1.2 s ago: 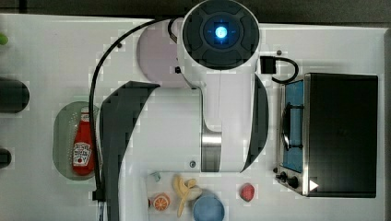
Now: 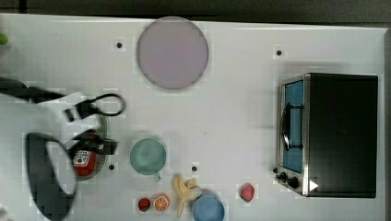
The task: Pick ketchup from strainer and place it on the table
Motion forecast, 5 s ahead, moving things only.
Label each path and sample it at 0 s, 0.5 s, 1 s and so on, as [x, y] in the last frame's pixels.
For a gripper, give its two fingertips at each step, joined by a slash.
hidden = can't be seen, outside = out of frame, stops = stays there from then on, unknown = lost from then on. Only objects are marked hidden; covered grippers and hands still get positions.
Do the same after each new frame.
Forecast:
red ketchup bottle: [84, 143] [84, 143] [85, 143] [86, 143] [83, 141] [81, 140] [70, 140] [50, 129] [42, 114] hidden hidden
gripper: [107, 145]/[71, 135] [64, 157]/[29, 156] [74, 156]/[42, 155] [96, 158]/[69, 155] [95, 154]/[71, 151] [91, 152]/[73, 150] [79, 157]/[60, 154] [44, 152]/[21, 147] [73, 107]/[49, 97] [176, 77]/[155, 65] [232, 94]/[213, 82]

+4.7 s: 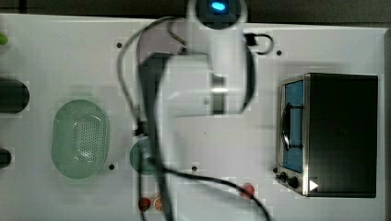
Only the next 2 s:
gripper: [212, 82]/[193, 70] [233, 101]/[214, 91] [218, 116]/[201, 108] [211, 125]/[191, 116] [222, 126]/[199, 114]

